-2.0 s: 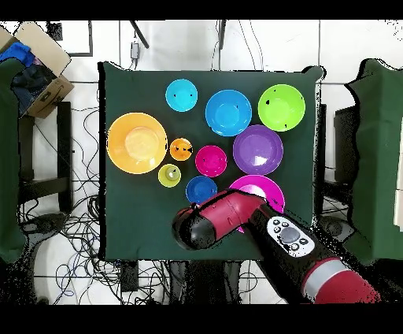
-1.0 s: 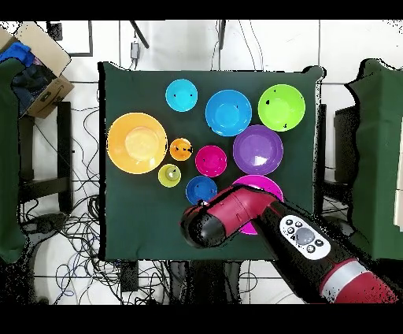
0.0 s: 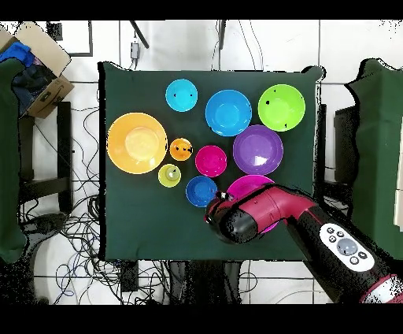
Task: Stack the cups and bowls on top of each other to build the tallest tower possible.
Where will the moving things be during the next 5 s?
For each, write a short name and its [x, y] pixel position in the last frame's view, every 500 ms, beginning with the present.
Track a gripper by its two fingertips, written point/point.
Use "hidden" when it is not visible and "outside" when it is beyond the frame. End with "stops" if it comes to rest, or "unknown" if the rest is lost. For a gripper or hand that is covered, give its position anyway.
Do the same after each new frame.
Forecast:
gripper: [211, 207]/[216, 196] [214, 205]/[218, 193] [222, 204]/[227, 193] [236, 207]/[244, 195] [245, 196]/[252, 184] [247, 185]/[253, 173] [249, 176]/[253, 164] [252, 166]/[256, 154] [252, 162]/[256, 150] [246, 162]/[250, 150] [235, 162]/[238, 151]

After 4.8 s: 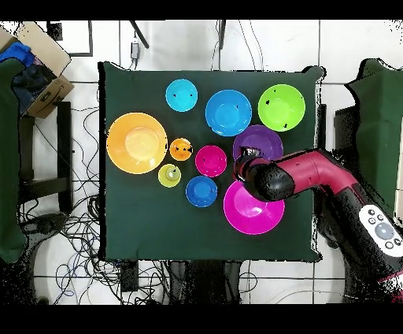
gripper: [238, 162]/[241, 151] [233, 163]/[236, 151] [233, 160]/[236, 149] [230, 158]/[231, 147] [234, 151]/[234, 140] [237, 147]/[236, 136] [235, 149]/[235, 138] [213, 159]/[217, 149] [200, 160]/[208, 152] [209, 150]/[218, 143] [245, 147]/[256, 140]

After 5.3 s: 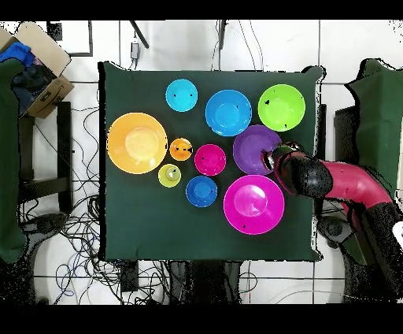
gripper: [267, 149]/[278, 144] [267, 143]/[279, 138] [261, 137]/[272, 132] [262, 129]/[274, 123] [265, 126]/[277, 120] [274, 125]/[285, 118] [275, 128]/[286, 120] [282, 135]/[291, 127] [286, 141]/[294, 131] [286, 142]/[294, 132] [292, 166]/[298, 156]

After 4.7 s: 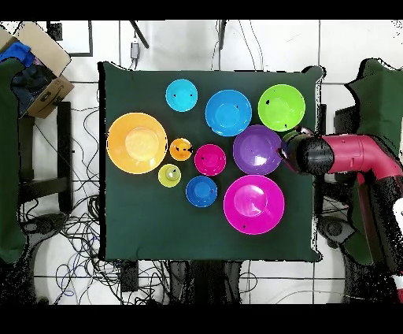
gripper: [287, 145]/[295, 135] [294, 174]/[299, 163] [292, 180]/[295, 169] [279, 172]/[284, 160] [273, 172]/[277, 160] [269, 171]/[274, 160] [267, 170]/[270, 159] [263, 162]/[266, 151] [264, 156]/[264, 144] [274, 152]/[271, 141] [284, 148]/[280, 137]

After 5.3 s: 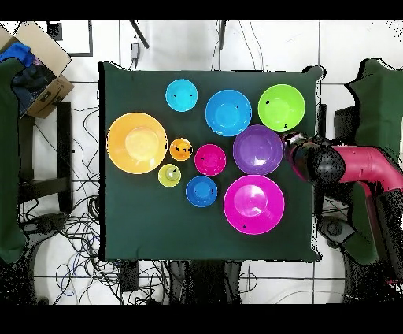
gripper: [290, 149]/[286, 138] [298, 156]/[293, 146] [305, 168]/[297, 160] [310, 177]/[300, 171] [303, 178]/[294, 171] [278, 177]/[278, 165] [272, 159]/[282, 151] [286, 156]/[297, 150] [294, 159]/[305, 154] [282, 171]/[294, 166] [260, 194]/[272, 190]

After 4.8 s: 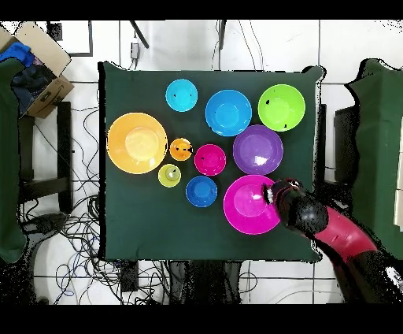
gripper: [268, 182]/[280, 178] [259, 198]/[270, 195] [255, 202]/[266, 200] [253, 198]/[263, 195] [246, 194]/[256, 190] [236, 189]/[246, 184] [232, 189]/[242, 183] [242, 188]/[252, 182] [260, 189]/[270, 181] [269, 180]/[279, 172] [273, 172]/[283, 165]

